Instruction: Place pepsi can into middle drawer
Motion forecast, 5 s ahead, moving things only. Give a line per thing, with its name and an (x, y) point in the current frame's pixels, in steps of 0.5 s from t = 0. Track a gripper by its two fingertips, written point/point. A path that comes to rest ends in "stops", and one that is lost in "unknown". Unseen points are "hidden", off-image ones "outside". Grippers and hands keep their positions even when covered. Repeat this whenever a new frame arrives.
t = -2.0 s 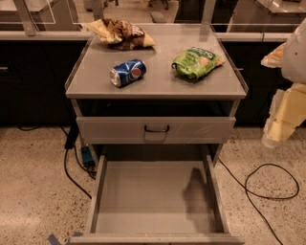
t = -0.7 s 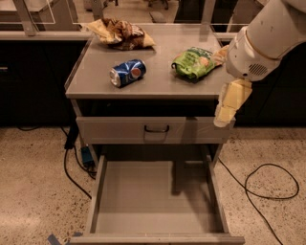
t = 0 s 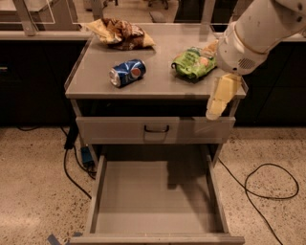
white gripper with yellow fingers: (202, 52)/(211, 117) (180, 45)/(193, 106) (158, 42)/(171, 99) (137, 42)/(153, 96) (127, 42)/(144, 95) (120, 48)/(139, 98) (109, 57)/(130, 101) (102, 66)/(123, 104) (103, 70)/(120, 102) (103, 74)/(119, 101) (103, 74)/(119, 101)

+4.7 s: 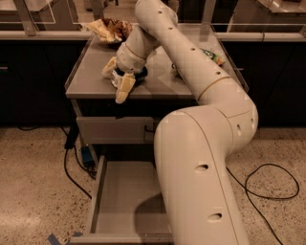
blue Pepsi can: (129, 76) (130, 76) (131, 70) (132, 62) (134, 54) (137, 58) (137, 71) (138, 81) (142, 92) (146, 102) (148, 115)
white gripper with yellow fingers: (103, 74)/(119, 101) (103, 74)/(119, 101) (104, 68)/(119, 97) (104, 59)/(119, 92) (104, 50)/(118, 86) (106, 46)/(114, 90) (106, 58)/(114, 103) (108, 69)/(116, 113) (113, 78)/(119, 122) (118, 86)/(122, 131) (121, 98)/(123, 143)

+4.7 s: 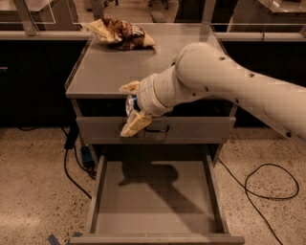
blue Pepsi can: (147, 105) (148, 119) (148, 133) (149, 145) (148, 152) (147, 160) (148, 169) (150, 179) (150, 186) (149, 190) (149, 191)
white gripper with yellow fingers: (120, 89)/(123, 134) (122, 103)/(123, 147) (124, 116)/(124, 159) (125, 128)/(124, 169) (125, 136)/(125, 176) (124, 144)/(126, 183) (127, 153)/(127, 192) (130, 162)/(129, 202) (131, 169)/(129, 208) (132, 174)/(131, 209) (132, 176)/(131, 211)

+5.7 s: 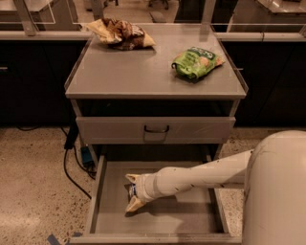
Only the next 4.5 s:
blue Pepsi can: (145, 191) (146, 192) (148, 194) (149, 195) (149, 196) (149, 196) (149, 196) (147, 198) stops
white gripper with yellow fingers: (126, 176)/(127, 211) (128, 178)/(129, 212) (130, 181)/(131, 213) (131, 183)/(133, 214) (131, 184)/(132, 215) (131, 184)/(132, 215) (131, 184)/(132, 215) (134, 175)/(135, 222) (133, 174)/(134, 222) (130, 168)/(131, 217)

